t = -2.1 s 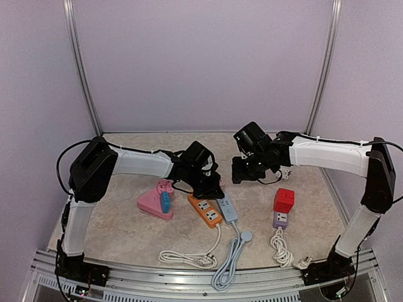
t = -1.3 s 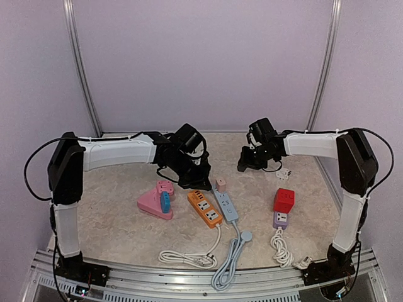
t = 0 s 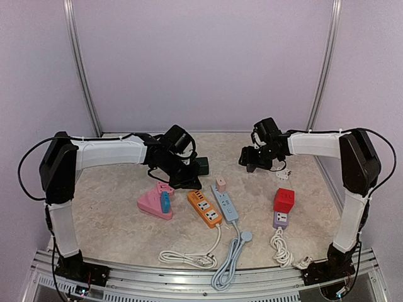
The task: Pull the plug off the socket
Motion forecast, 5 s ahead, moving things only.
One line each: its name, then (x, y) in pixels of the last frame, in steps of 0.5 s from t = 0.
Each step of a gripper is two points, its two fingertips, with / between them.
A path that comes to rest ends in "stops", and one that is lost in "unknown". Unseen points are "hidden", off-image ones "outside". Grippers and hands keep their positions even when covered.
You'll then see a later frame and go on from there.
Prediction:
small black plug: (251, 168) (253, 174) stops
robot's left gripper: (201, 188)/(201, 188) (201, 189)/(201, 189) (198, 189)/(198, 189) (197, 191)/(197, 191) (205, 186)/(205, 186) (212, 190)/(212, 190) (214, 192)/(214, 192) stops
robot's right gripper: (240, 162)/(255, 165) (240, 168)/(256, 169) (217, 168)/(232, 167) (216, 181)/(226, 178) (217, 181)/(222, 180) (218, 189)/(225, 188) stops

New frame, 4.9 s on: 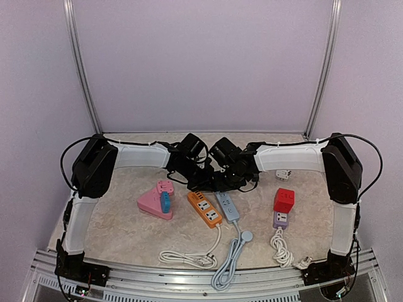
pale pink charger plug: hidden hidden hidden hidden hidden hidden hidden (239, 164) (232, 166) (227, 172) (227, 172)
robot's left gripper: (217, 191)/(217, 191) (219, 191)/(219, 191) (222, 192)/(222, 192) (221, 193)/(221, 193) (222, 193)/(222, 193) (223, 193)/(223, 193) (225, 193)/(225, 193) (220, 192)/(220, 192) (206, 180)/(206, 180) (196, 183)/(196, 183) (197, 183)/(197, 183)
robot's right gripper: (219, 187)/(224, 186) (222, 187)/(228, 186) (225, 188)/(231, 187) (224, 189)/(229, 189) (223, 189)/(229, 189) (225, 189)/(231, 189) (224, 177)/(230, 177) (237, 165)/(242, 166) (231, 165)/(235, 166) (227, 170)/(231, 172) (228, 170)/(236, 174)

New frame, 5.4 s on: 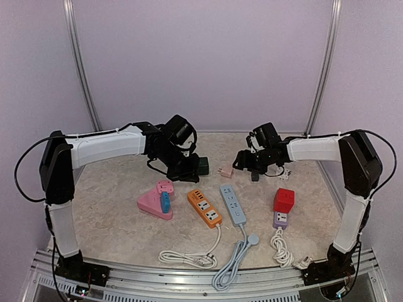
red cube adapter: (284, 200) (284, 200) (284, 200) (284, 201) (281, 205) (278, 210) (265, 210) (253, 203) (249, 201) stops
purple power strip: (281, 211) (281, 211) (281, 211) (281, 211) (279, 215) (276, 219) (264, 219) (253, 211) (249, 208) stops
robot's left gripper: (199, 181)/(199, 181) (200, 181)/(200, 181) (202, 179)/(202, 179) (202, 179)/(202, 179) (203, 178)/(203, 178) (203, 177)/(203, 177) (214, 176)/(214, 176) (236, 189)/(236, 189) (243, 194)/(243, 194) stops
robot's right gripper: (234, 165)/(248, 169) (255, 168)/(276, 170) (273, 186)/(297, 190) (273, 195)/(292, 199) (274, 197)/(289, 198) (269, 207)/(284, 206) (256, 209)/(270, 206) (243, 199)/(257, 194) stops

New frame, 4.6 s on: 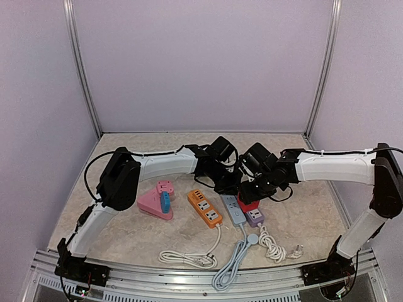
red cube adapter: (248, 199) (249, 198) (249, 195) (262, 181) (276, 184) (278, 189) (280, 194) (288, 198) stops
robot's left gripper: (243, 196)/(243, 196) (243, 195)/(243, 195) (242, 196)/(242, 196) (240, 195)/(240, 195) (229, 184)/(229, 184) (216, 176)/(216, 176) (211, 183)/(211, 183) (205, 184)/(205, 184) (184, 183)/(184, 183) (144, 193)/(144, 193) (136, 186)/(136, 186)
robot's right gripper: (241, 197)/(255, 193) (241, 196)/(255, 192) (241, 193)/(255, 188) (253, 177)/(268, 175) (273, 179)/(286, 183) (274, 181)/(285, 187) (276, 186)/(287, 194) (284, 185)/(300, 194) (267, 177)/(284, 182) (192, 180)/(210, 180) (155, 189)/(168, 188)

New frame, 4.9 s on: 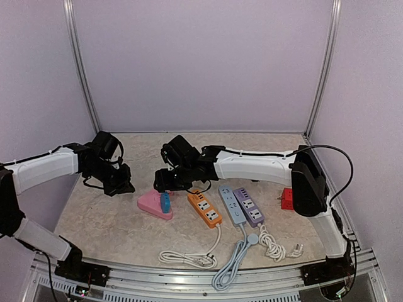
bright blue plug adapter: (165, 202) (166, 203) (166, 203) (167, 203) (167, 203) (169, 203) (169, 203) (171, 202) (187, 186) (206, 166) (228, 150)
robot's left gripper: (135, 190)/(135, 190) (151, 189)/(151, 189) (156, 196)/(156, 196) (156, 199)/(156, 199) (161, 199)/(161, 199) (162, 198)/(162, 198) (163, 198)/(163, 198) (164, 198)/(164, 198) (165, 198)/(165, 198) (160, 196)/(160, 196) (159, 183)/(159, 183)
robot's right gripper: (156, 186)/(171, 185) (162, 199)/(174, 197) (158, 201)/(169, 200) (164, 204)/(167, 204) (165, 203)/(168, 203) (166, 202)/(169, 202) (167, 202)/(171, 201) (168, 201)/(172, 201) (168, 173)/(171, 173) (203, 164)/(206, 164) (226, 149)/(228, 150)

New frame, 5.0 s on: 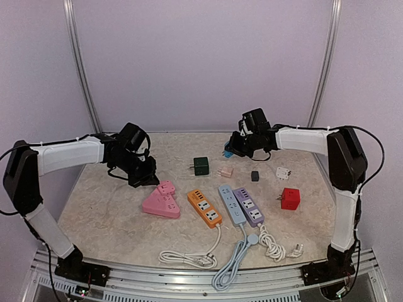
bright blue plug adapter: (229, 150) (234, 160) (236, 163) (236, 164) hidden hidden hidden hidden hidden hidden hidden
robot's left gripper: (159, 183)/(159, 183) (157, 187)/(157, 187) (160, 188)/(160, 188) (158, 188)/(158, 188) (151, 191)/(151, 191) (150, 189)/(150, 189) (150, 190)/(150, 190) (151, 191)/(151, 191) (151, 191)/(151, 191) (151, 191)/(151, 191) (160, 196)/(160, 196)
robot's right gripper: (226, 149)/(229, 150) (231, 158)/(234, 160) (232, 157)/(244, 163) (222, 151)/(238, 155) (168, 180)/(183, 180) (161, 186)/(176, 188) (160, 187)/(172, 189) (161, 183)/(170, 186) (156, 180)/(163, 182) (159, 186)/(163, 187) (172, 186)/(175, 187)

